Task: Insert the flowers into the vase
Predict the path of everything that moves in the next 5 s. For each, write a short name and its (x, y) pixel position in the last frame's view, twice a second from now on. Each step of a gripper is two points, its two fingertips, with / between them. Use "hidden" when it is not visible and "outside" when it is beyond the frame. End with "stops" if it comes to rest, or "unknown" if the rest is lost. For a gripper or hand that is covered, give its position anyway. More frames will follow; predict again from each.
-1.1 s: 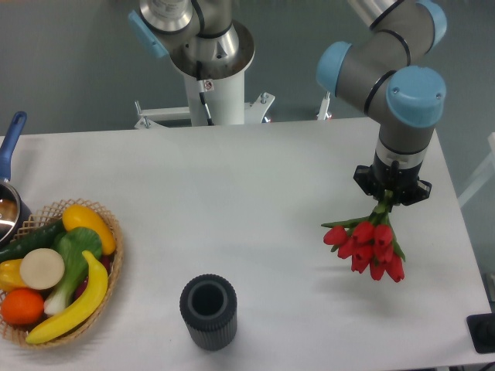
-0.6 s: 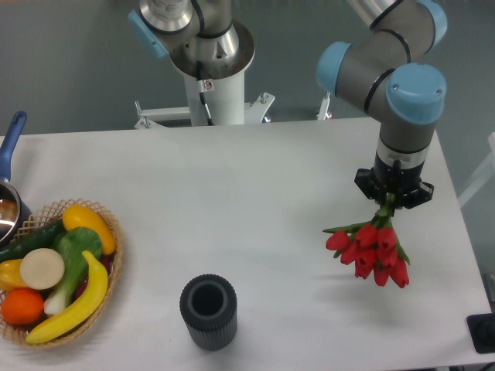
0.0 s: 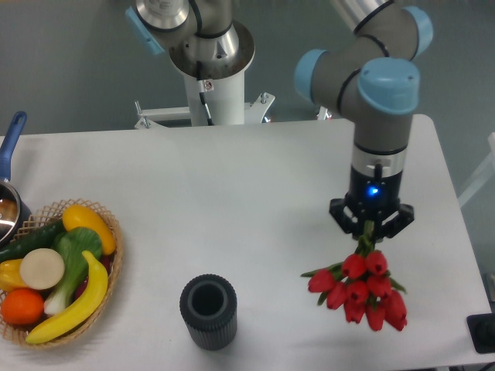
red tulip bouquet: (360, 284) (288, 319) (247, 308) (207, 297) (182, 294) (176, 303) (171, 311) (177, 312) (190, 313) (193, 305) (189, 292)
gripper: (365, 250)/(364, 250) (291, 294)/(290, 294) (259, 310)/(254, 308) (211, 296)/(201, 288) (200, 304)/(188, 292) (197, 308)/(186, 296) (190, 321)/(178, 309) (194, 318)/(182, 305) (211, 313)/(197, 298) (236, 308)/(199, 270) (257, 281)/(219, 247)

